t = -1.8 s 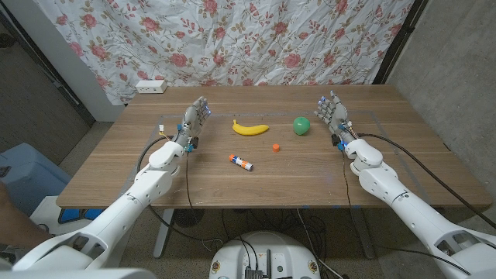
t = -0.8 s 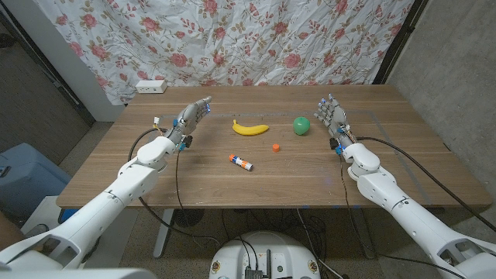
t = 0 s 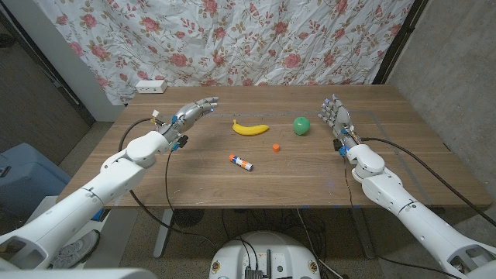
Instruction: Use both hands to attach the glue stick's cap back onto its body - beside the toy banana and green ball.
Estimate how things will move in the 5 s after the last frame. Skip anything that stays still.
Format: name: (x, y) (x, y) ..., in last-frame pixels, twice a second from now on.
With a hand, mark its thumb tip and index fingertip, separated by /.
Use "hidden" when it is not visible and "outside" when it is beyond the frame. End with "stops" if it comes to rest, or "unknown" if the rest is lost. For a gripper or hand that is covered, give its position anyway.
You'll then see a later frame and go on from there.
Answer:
left robot hand: (217, 105)/(219, 98) (223, 112)/(224, 103) (229, 122)/(231, 109) (232, 132)/(236, 117) (234, 141)/(240, 124) (235, 150)/(244, 132) (235, 157)/(246, 139) (235, 163)/(248, 143) (236, 167)/(249, 148) (238, 170)/(249, 152) (239, 171)/(247, 157)
right robot hand: (334, 101)/(333, 95) (335, 101)/(334, 95) (336, 101)/(336, 95) (338, 101)/(337, 95) (340, 101)/(339, 95) (341, 101)/(340, 95) (342, 102)/(341, 95) (343, 102)/(343, 96) stops

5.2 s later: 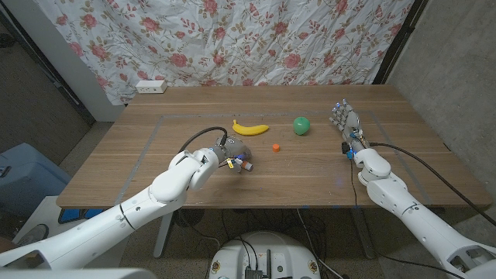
white and orange glue stick body: (241, 163) (241, 163) (241, 163) (241, 163) (240, 162) (237, 161) (235, 161) (230, 154) (228, 148) (227, 144) (226, 141)
left robot hand: (239, 171)/(246, 159) (239, 170)/(245, 160) (239, 169)/(244, 160) (239, 168)/(243, 160) (239, 168)/(242, 160) (237, 166)/(240, 158) (234, 165)/(238, 157) (232, 159)/(234, 150) (229, 153)/(231, 144) (227, 148)/(229, 140) (227, 144)/(228, 137)
right robot hand: (345, 105)/(344, 99) (346, 106)/(345, 100) (346, 107)/(345, 101) (346, 106)/(345, 100) (345, 106)/(344, 100) (343, 105)/(343, 99) (341, 104)/(341, 98) (335, 103)/(334, 96) (326, 103)/(324, 95) (317, 104)/(314, 95) (300, 108)/(304, 97)

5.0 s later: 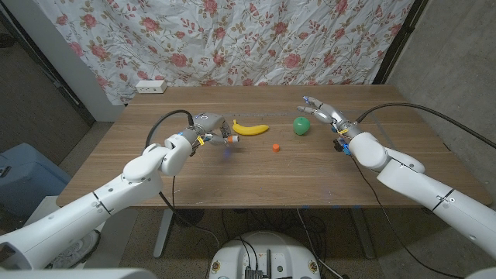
white and orange glue stick body: (226, 141) (228, 138) (229, 135) (230, 133) stops
left robot hand: (227, 143)/(228, 136) (228, 139)/(229, 133) (229, 136)/(229, 130) (230, 135)/(229, 128) stops
right robot hand: (298, 109)/(303, 97) (291, 117)/(296, 102) (287, 126)/(290, 108) (284, 134)/(284, 114) (281, 141)/(280, 120) (278, 148)/(276, 126) (277, 151)/(274, 133) (277, 154)/(273, 138) (277, 156)/(272, 141) stops

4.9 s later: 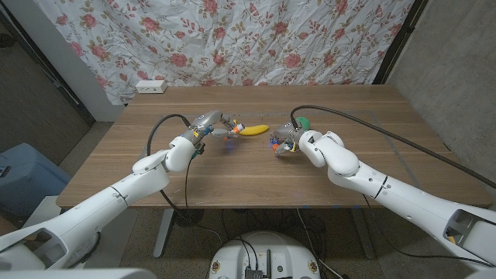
white and orange glue stick body: (234, 133) (234, 133) (234, 133) (234, 133) (235, 133) (237, 133) (240, 131) (246, 132) (252, 133) (258, 131) (263, 130)
orange cap: (276, 147) (276, 147) (275, 147) (275, 146) (275, 145) (276, 143) (280, 135) (284, 129) (288, 124) (292, 119) (294, 114)
left robot hand: (233, 134)/(233, 128) (233, 134)/(233, 128) (233, 134)/(233, 128) (233, 134)/(233, 128) (235, 134)/(234, 128) (236, 133)/(235, 127) (239, 133)/(239, 126) (244, 133)/(244, 127) (250, 133)/(251, 128) (256, 131)/(257, 126) (260, 129)/(262, 124)
right robot hand: (277, 155)/(274, 143) (277, 154)/(274, 143) (276, 152)/(274, 143) (276, 151)/(274, 143) (277, 149)/(275, 141) (277, 147)/(275, 139) (282, 138)/(279, 130) (286, 131)/(284, 124) (291, 126)/(289, 119) (296, 120)/(293, 114) (298, 115)/(295, 109)

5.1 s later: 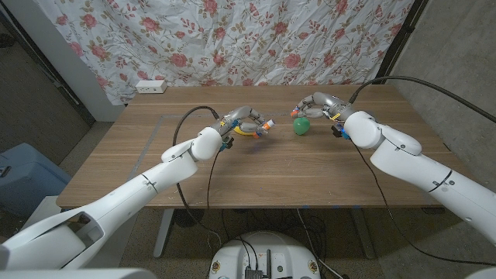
orange cap: (294, 113) (293, 112) (290, 112) (287, 113) (286, 114) (284, 115) stops
right robot hand: (298, 114)/(295, 109) (297, 112)/(294, 107) (294, 114)/(291, 108) (292, 115)/(289, 109) (290, 116)/(287, 110) (289, 116)/(286, 111) (288, 118)/(285, 111) stops

